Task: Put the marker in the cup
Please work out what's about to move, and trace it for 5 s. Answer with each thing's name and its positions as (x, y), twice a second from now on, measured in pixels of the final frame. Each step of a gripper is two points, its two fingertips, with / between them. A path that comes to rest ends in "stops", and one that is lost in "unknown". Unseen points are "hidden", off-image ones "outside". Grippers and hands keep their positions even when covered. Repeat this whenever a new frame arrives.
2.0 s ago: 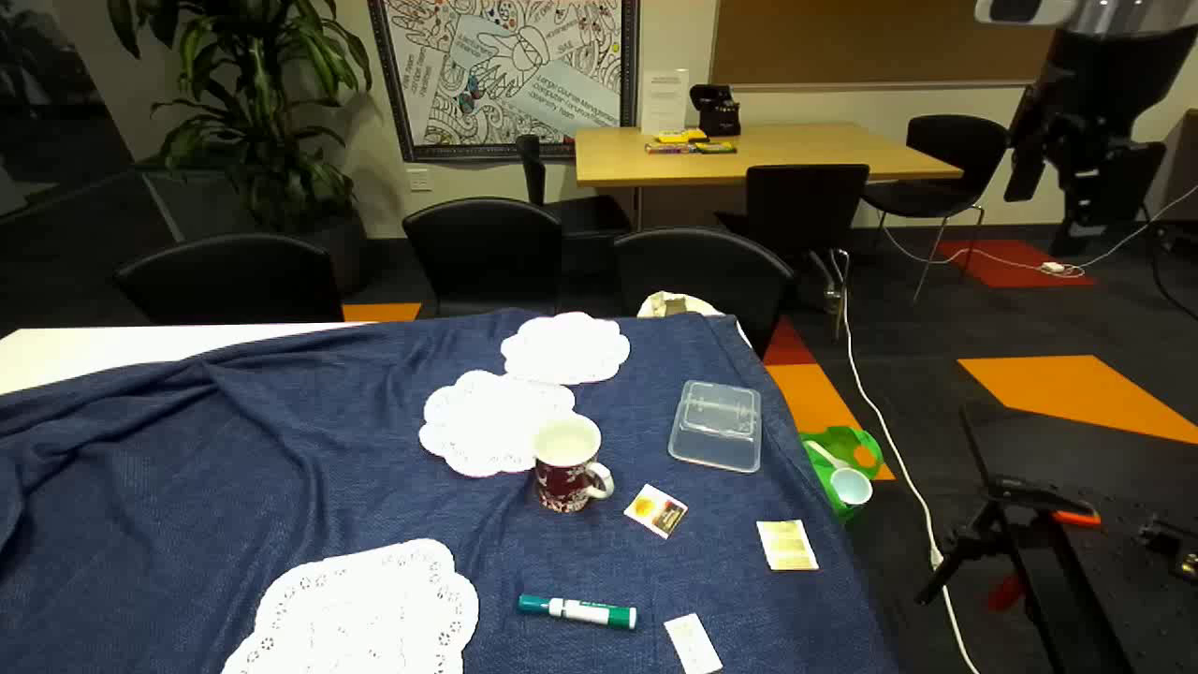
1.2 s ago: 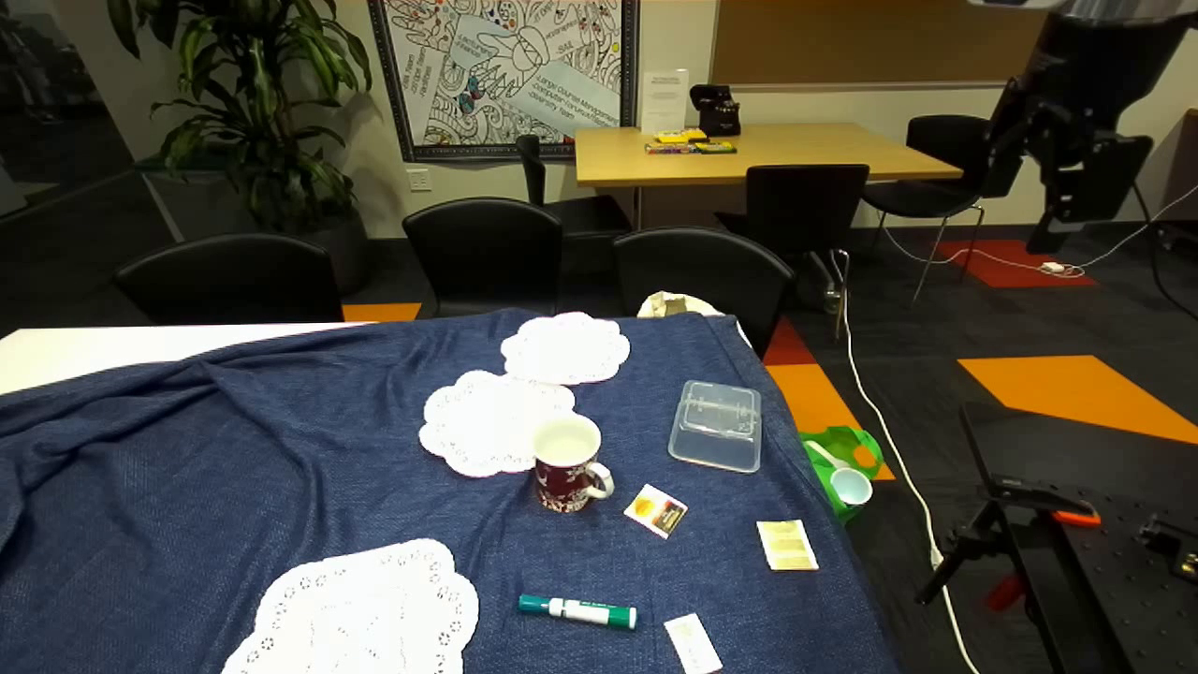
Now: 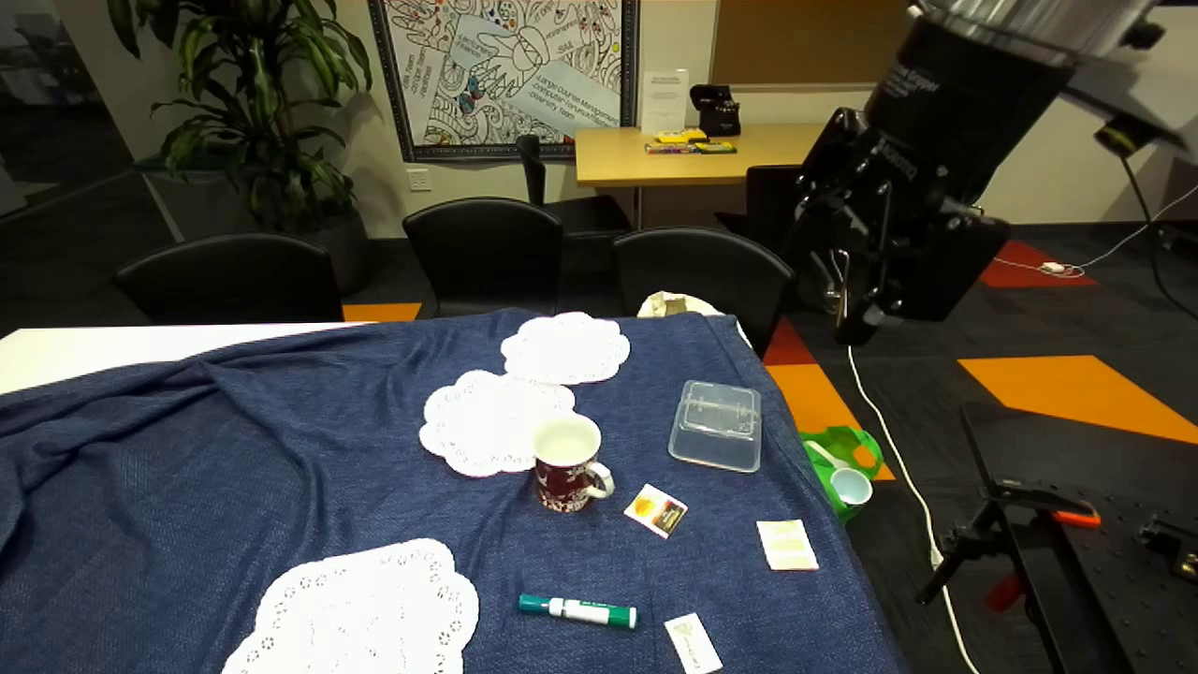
gripper: (789, 257)/(839, 337) (718, 353)/(754, 446) (664, 418)/(689, 513) (625, 473)/(643, 568) (626, 518)/(638, 611) (629, 527)/(640, 620) (637, 534)/(646, 625) (618, 546)/(623, 634) (590, 547)/(588, 629) (567, 571)/(563, 629) (560, 587)/(556, 634)

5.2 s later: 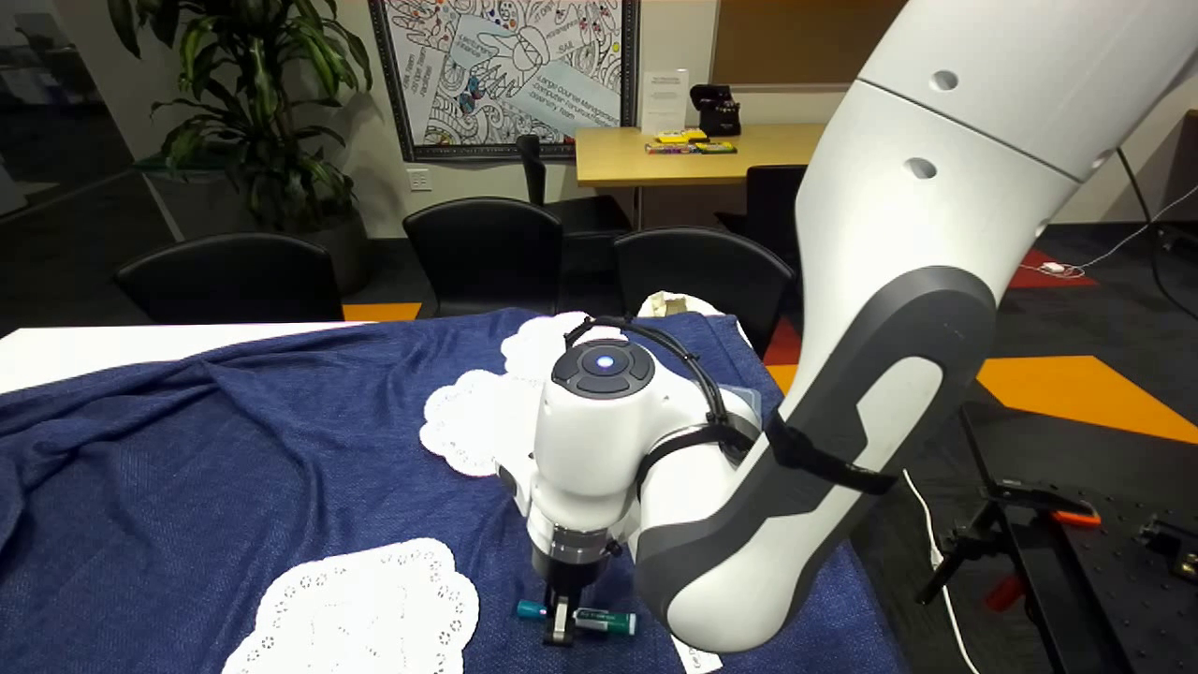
green and white marker: (575, 616) (568, 593) (580, 549) (602, 495) (625, 419) (654, 366) (665, 357) (662, 344) (631, 344) (595, 348) (558, 346)
gripper: (556, 599)/(554, 627) (549, 584)/(546, 600) (553, 536)/(549, 552) (580, 483)/(577, 497) (602, 409)/(597, 421) (642, 336)/(637, 345) (643, 347)/(638, 356) (642, 337)/(638, 345) (615, 325)/(614, 332) (573, 342)/(575, 350) (542, 340)/(544, 347)

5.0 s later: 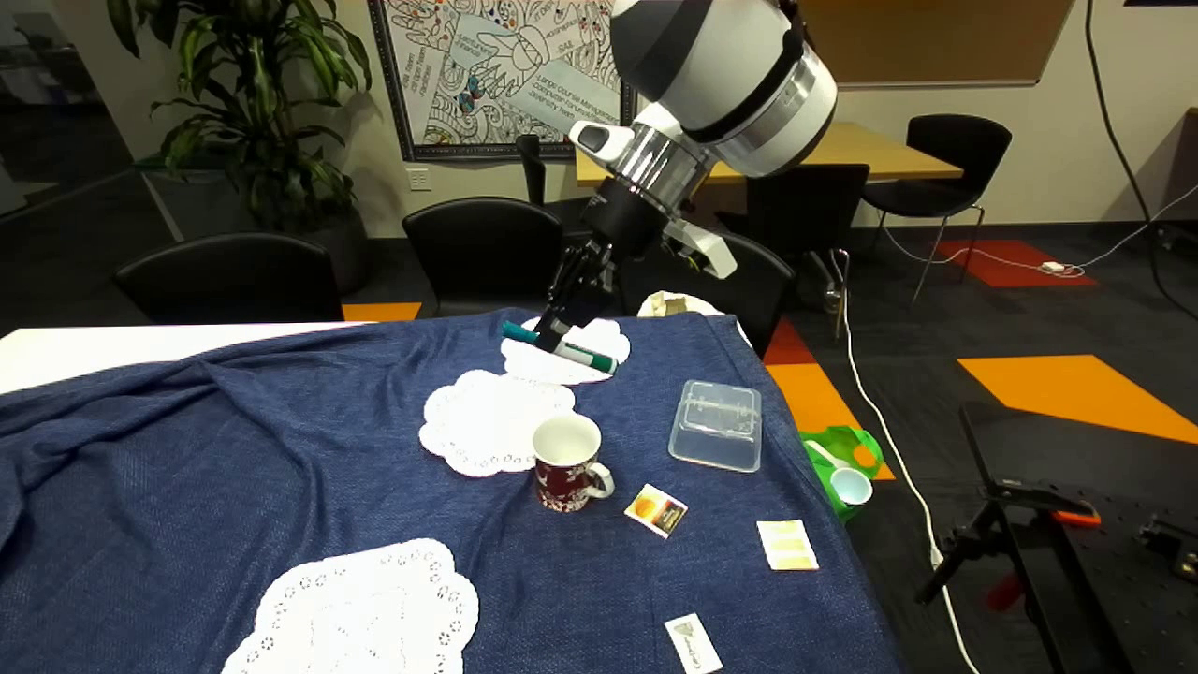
green and white marker: (558, 346) (554, 346) (538, 343) (541, 338) (552, 348) (551, 354) (547, 348) (552, 366) (552, 381) stops
gripper: (542, 340)/(544, 347) (543, 340)/(545, 348) (519, 338)/(524, 346) (533, 330)/(539, 337) (542, 339)/(547, 346) (540, 348)/(545, 355) (537, 332)/(543, 339) (545, 360)/(551, 368) (543, 379)/(548, 387) (544, 388)/(549, 396) (542, 376)/(562, 403)

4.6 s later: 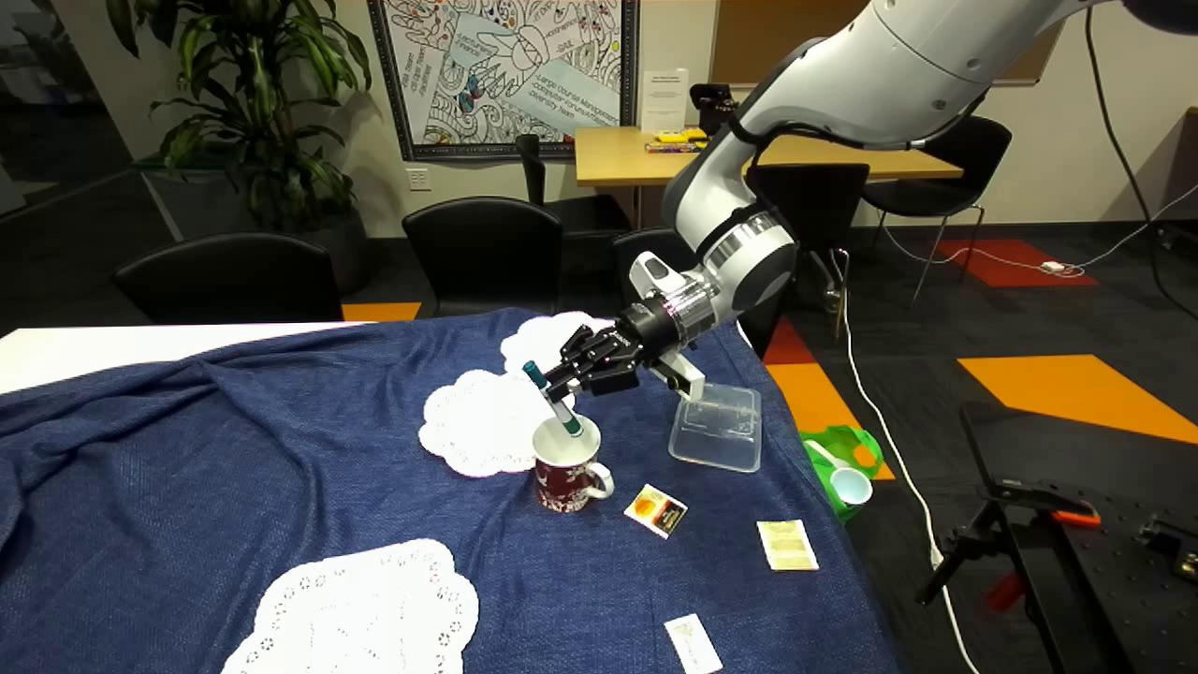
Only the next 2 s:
green and white marker: (552, 399) (550, 390) (552, 461) stops
gripper: (544, 388)/(551, 398) (542, 373)/(565, 403) (542, 378)/(569, 413) (527, 349)/(558, 389) (509, 273)/(546, 316)

